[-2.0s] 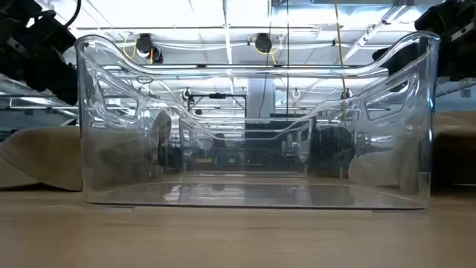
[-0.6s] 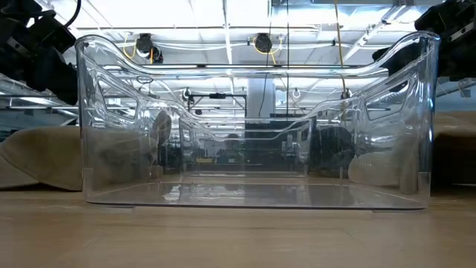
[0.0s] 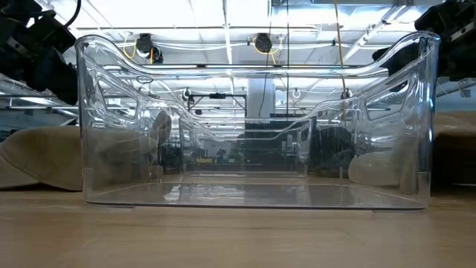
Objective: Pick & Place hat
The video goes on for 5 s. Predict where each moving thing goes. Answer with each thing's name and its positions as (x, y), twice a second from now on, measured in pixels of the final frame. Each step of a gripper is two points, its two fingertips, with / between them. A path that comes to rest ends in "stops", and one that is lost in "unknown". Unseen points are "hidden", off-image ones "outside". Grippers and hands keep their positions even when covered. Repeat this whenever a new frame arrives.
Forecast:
robot's left gripper: (100, 90)/(97, 87) (100, 90)/(97, 88) (100, 90)/(97, 88) (102, 82)/(99, 79) (110, 61)/(110, 60) (133, 64)/(134, 64) (163, 50)/(164, 49) (164, 54)/(174, 48) (151, 78)/(167, 79) (127, 115)/(137, 125) (125, 130)/(129, 142)

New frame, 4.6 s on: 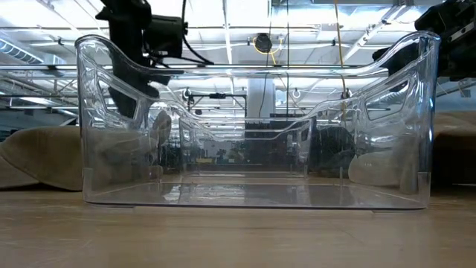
beige baseball cap: (135, 154) (135, 154) (135, 154) (135, 147) (147, 109) (180, 74) (218, 67) (238, 90) (237, 117) (232, 128) (233, 130)
robot's left gripper: (127, 119)/(135, 129) (125, 132)/(128, 144) (126, 140)/(128, 145) (122, 133)/(122, 133) (134, 80)/(134, 80) (160, 43)/(160, 44) (197, 40)/(197, 40) (218, 62)/(219, 62) (223, 87)/(223, 87) (226, 93)/(229, 93) (226, 94)/(234, 92)

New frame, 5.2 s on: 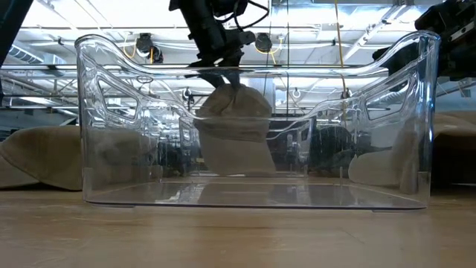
beige baseball cap: (234, 130) (240, 137) stops
robot's left gripper: (228, 93)/(239, 89) (242, 78)/(254, 72) (223, 42)/(229, 37) (226, 25)/(226, 25) (211, 57)/(211, 57) (159, 55)/(159, 55) (153, 50)/(153, 50) (154, 52)/(154, 51) (154, 49)/(154, 49) (156, 46)/(156, 46) (156, 47)/(156, 46)
robot's right gripper: (372, 64)/(372, 64) (372, 64)/(372, 64) (372, 64)/(372, 64) (372, 64)/(372, 64) (369, 62)/(369, 62) (331, 24)/(331, 24) (317, 39)/(317, 39) (373, 78)/(368, 75) (413, 134)/(384, 125) (390, 168)/(368, 154) (381, 159)/(380, 158)

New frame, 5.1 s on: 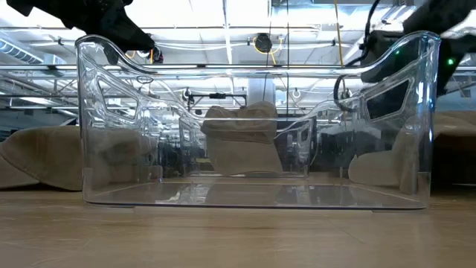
dark grey baseball cap: (356, 149) (361, 98) (334, 65) (308, 31) (288, 18) (275, 54) (270, 81) (272, 102) (271, 108) (264, 122) (261, 137)
robot's right gripper: (385, 148)/(384, 147) (370, 82)/(370, 82) (331, 2)/(331, 2) outside outside outside (283, 32)/(280, 39) (282, 21)/(277, 44) (289, 6)/(285, 32) (306, 28)/(302, 51) (314, 28)/(311, 45)

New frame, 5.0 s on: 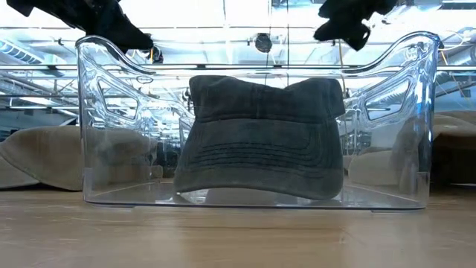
tan baseball cap: (65, 159) (65, 159) (65, 159) (65, 159) (65, 159) (65, 159) (65, 159) (65, 159) (64, 158) (61, 156) (62, 136)
robot's left gripper: (155, 46)/(154, 45) (157, 40)/(157, 38) (170, 39)/(170, 37) (178, 58)/(183, 49) (156, 84)/(167, 70) (116, 111)/(115, 105) (111, 120)/(106, 115) (109, 131)/(105, 128) (94, 150)/(88, 147) (77, 151)/(76, 151) (76, 105)/(76, 105)
robot's right gripper: (314, 28)/(311, 45) (384, 77)/(385, 78) (412, 95)/(412, 95) (421, 108)/(421, 108) (411, 111)/(411, 111) (393, 102)/(393, 102) (384, 96)/(384, 96) stops

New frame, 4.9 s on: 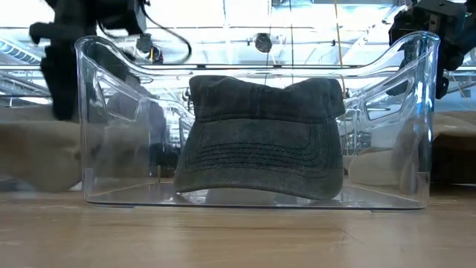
tan baseball cap: (57, 150) (82, 80) (202, 48) (232, 77) (257, 100) (254, 102) (245, 126) (242, 129) stops
robot's left gripper: (66, 122)/(66, 122) (106, 48)/(106, 48) (194, 17)/(194, 16) (257, 27)/(257, 26) (251, 64)/(251, 64) (247, 61)/(248, 60) (221, 94)/(223, 94) (208, 103)/(221, 99) (197, 90)/(222, 84) (182, 59)/(195, 56) (165, 68)/(166, 68)
robot's right gripper: (384, 97)/(384, 97) (382, 97)/(382, 97) (382, 97)/(382, 97) (378, 91)/(378, 91) (378, 92)/(378, 92) (379, 92)/(379, 92) (378, 91)/(378, 91) (373, 84)/(373, 84) (372, 84)/(372, 84) (362, 76)/(362, 76) (357, 72)/(357, 72)

